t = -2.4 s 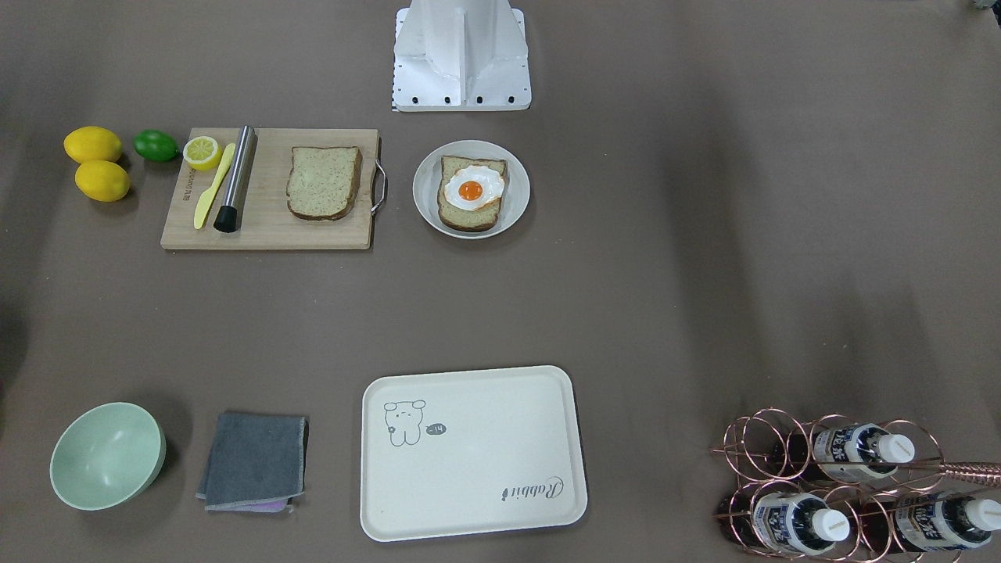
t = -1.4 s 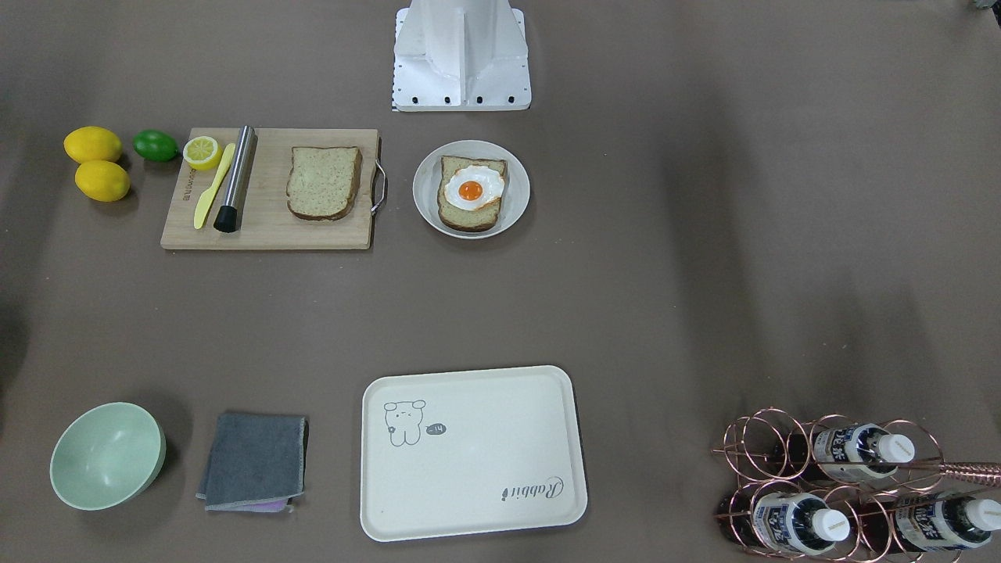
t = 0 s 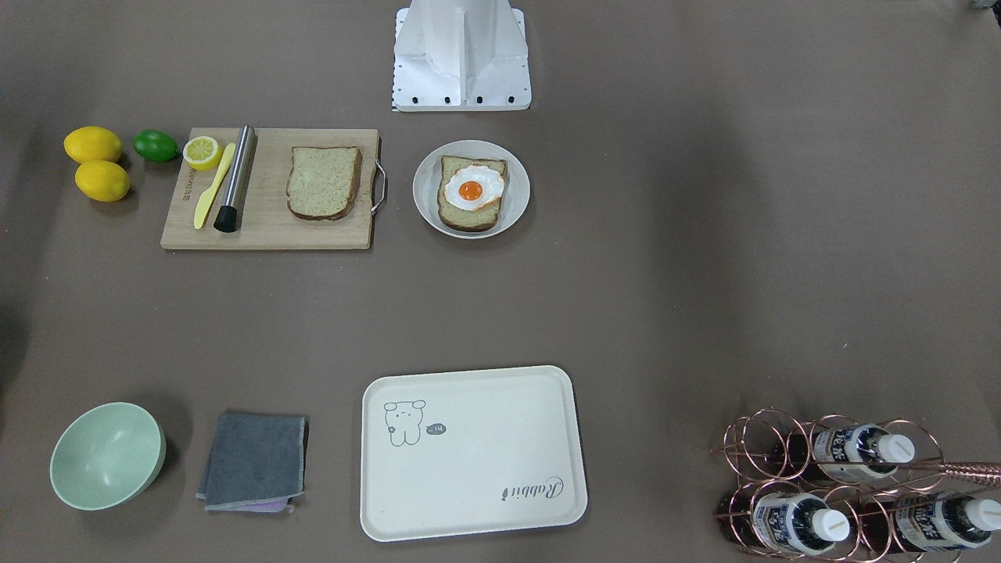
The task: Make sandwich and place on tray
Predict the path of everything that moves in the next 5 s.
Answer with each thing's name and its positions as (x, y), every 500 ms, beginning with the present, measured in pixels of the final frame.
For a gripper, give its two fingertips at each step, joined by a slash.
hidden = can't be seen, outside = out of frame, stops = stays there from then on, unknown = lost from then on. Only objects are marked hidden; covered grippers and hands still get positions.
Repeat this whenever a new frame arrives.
robot's left gripper: outside outside (960, 235)/(899, 213) (807, 216)/(753, 199) (689, 205)/(638, 190) (624, 194)/(574, 180) (617, 198)/(568, 183) (612, 202)/(563, 188) stops
robot's right gripper: outside outside outside (17, 228)/outside (172, 212)/(118, 219) (277, 183)/(227, 192) (315, 162)/(272, 173) (306, 168)/(271, 177) (307, 172)/(277, 180) stops

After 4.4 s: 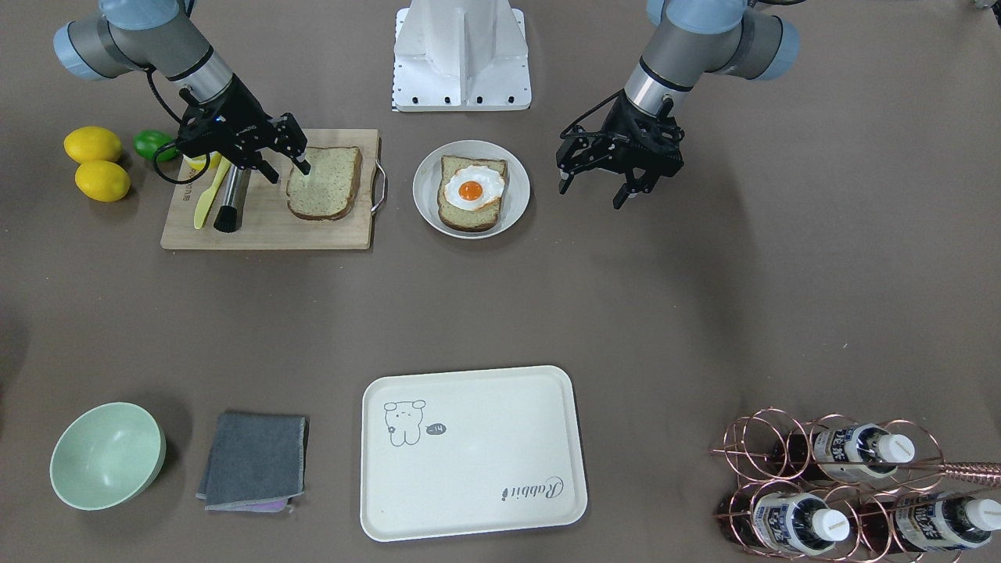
plain bread slice: (324, 183) (324, 183) (327, 182) (341, 177) (359, 172) (406, 177) (453, 182) (481, 184) (474, 184) stops
robot's left gripper: (614, 205)/(565, 191) (614, 205)/(565, 191) (614, 204)/(565, 190) (614, 204)/(564, 189) (612, 202)/(563, 187) (623, 202)/(573, 187) (634, 201)/(584, 187) (633, 201)/(584, 187) stops
robot's right gripper: (307, 173)/(278, 181) (307, 173)/(282, 180) (301, 176)/(297, 177) (306, 172)/(304, 172) (338, 163)/(336, 163) (417, 160)/(415, 161) (460, 168)/(458, 169) (454, 174)/(452, 175) (445, 175)/(443, 175) (447, 170)/(427, 176) (418, 181)/(368, 190)

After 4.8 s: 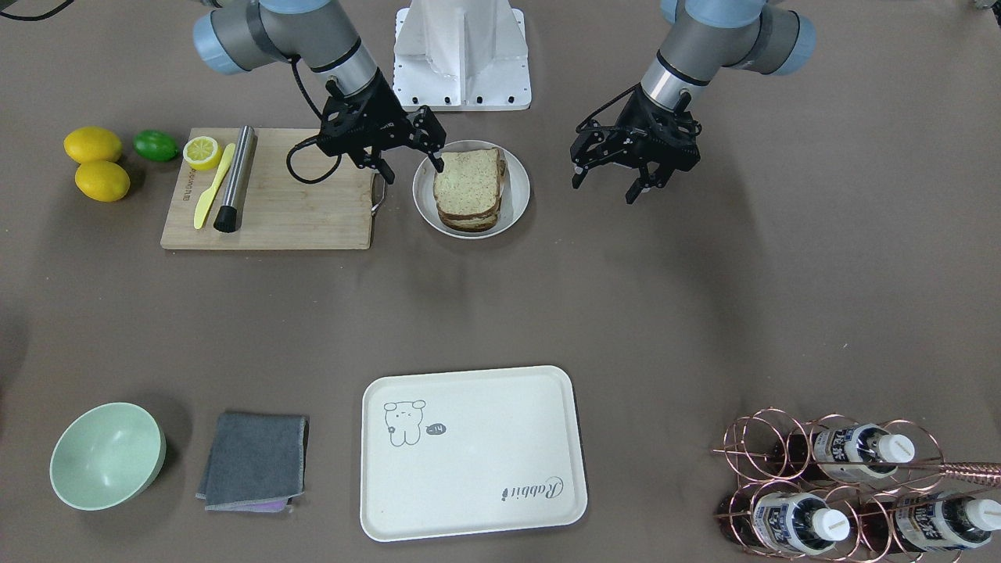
plain bread slice: (468, 183) (468, 183) (468, 183) (468, 183) (468, 183) (467, 184) (466, 191) (464, 198) (462, 217) (458, 301) (453, 384)
round white plate: (471, 189) (471, 189) (471, 189) (471, 189) (471, 189) (471, 190) (470, 196) (469, 202) (467, 220) (464, 300) (460, 381)
bread slice with fried egg: (472, 192) (472, 192) (472, 192) (472, 192) (472, 192) (472, 194) (471, 200) (469, 207) (467, 226) (463, 305) (459, 384)
robot's left gripper: (627, 200)/(578, 186) (622, 197)/(573, 182) (607, 189)/(559, 174) (576, 188)/(529, 176) (555, 193)/(515, 182) (541, 197)/(520, 190) (532, 201)/(522, 198) (521, 197)/(520, 196) (533, 222)/(531, 222) (547, 293)/(546, 293) (539, 376)/(537, 376)
robot's right gripper: (438, 172)/(397, 182) (346, 217)/(288, 224) (157, 251)/(85, 261) outside outside outside outside outside outside outside outside

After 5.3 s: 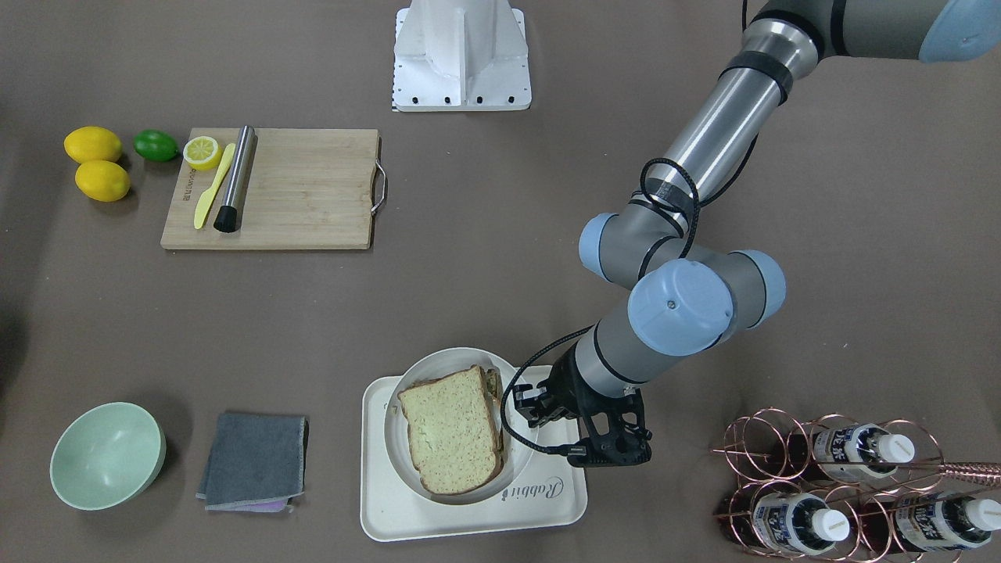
plain bread slice: (450, 430) (452, 444) (453, 459) stops
round white plate: (458, 425) (460, 440) (462, 454) stops
bread slice with fried egg: (457, 427) (458, 440) (459, 453) stops
robot's left gripper: (534, 414)/(533, 414) (535, 444)/(534, 444) (548, 449)/(523, 448) (570, 445)/(510, 441) (624, 379)/(567, 372) (759, 271)/(707, 261) (956, 234)/(897, 220) outside outside outside outside

